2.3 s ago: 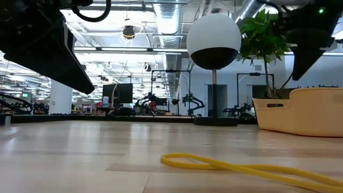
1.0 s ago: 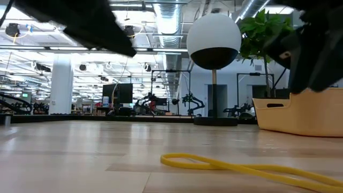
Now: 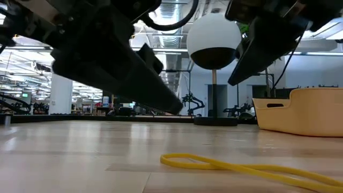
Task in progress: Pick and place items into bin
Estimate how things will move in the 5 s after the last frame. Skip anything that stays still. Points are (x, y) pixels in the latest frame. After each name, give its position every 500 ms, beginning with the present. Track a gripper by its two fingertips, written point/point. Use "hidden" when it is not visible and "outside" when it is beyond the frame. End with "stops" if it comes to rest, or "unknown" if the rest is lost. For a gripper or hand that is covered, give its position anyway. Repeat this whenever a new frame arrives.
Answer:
yellow rubber band: (257, 172) (259, 171) (268, 169) (257, 169) (259, 154) (225, 99) (173, 101) (175, 101) (181, 96) (181, 99) (233, 46)
robot's left gripper: (178, 101)/(172, 98) (184, 143)/(177, 143) (202, 137)/(198, 138) (200, 148)/(198, 151) (184, 161)/(183, 163) (188, 36)/(188, 36) (168, 50)/(168, 50) (158, 61)/(158, 61) (173, 50)/(173, 50) (170, 55)/(170, 55) (158, 67)/(158, 69)
robot's right gripper: (236, 80)/(232, 83) (234, 80)/(230, 84) (230, 76)/(227, 80) (230, 76)/(227, 80) (229, 75)/(226, 79) (206, 48)/(205, 55) (177, 52)/(180, 58) (194, 62)/(195, 74) (171, 85)/(173, 95) (180, 112)/(180, 113) (223, 18)/(223, 18)

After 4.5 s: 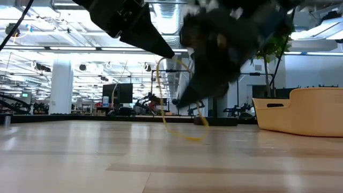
yellow rubber band: (181, 99) (233, 46) (265, 86) hidden hidden hidden hidden hidden hidden hidden hidden
robot's left gripper: (170, 55)/(170, 55) (158, 67)/(158, 69) (156, 70)/(157, 71) (156, 70)/(156, 71) (156, 70)/(156, 71) (157, 70)/(158, 70) (157, 70)/(157, 70) (157, 70)/(157, 71) (154, 74)/(154, 74) stops
robot's right gripper: (180, 112)/(180, 113) (223, 18)/(223, 18) (264, 42)/(265, 42) (278, 76)/(282, 76) outside outside outside outside (310, 20)/(310, 20) (297, 61)/(297, 61) (302, 85)/(304, 84)

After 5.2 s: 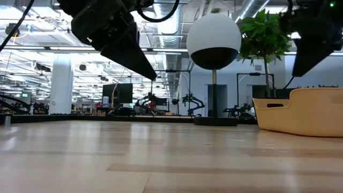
robot's left gripper: (153, 75)/(153, 75) (150, 56)/(151, 55) outside outside outside (79, 9)/(75, 2) (81, 16)/(77, 10) (79, 49)/(76, 44) stops
robot's right gripper: (295, 77)/(298, 77) (276, 63)/(278, 66) (292, 20)/(291, 25) outside/(302, 10) outside/(304, 1) outside/(304, 1) (307, 8)/(294, 19) (294, 28)/(284, 35) stops

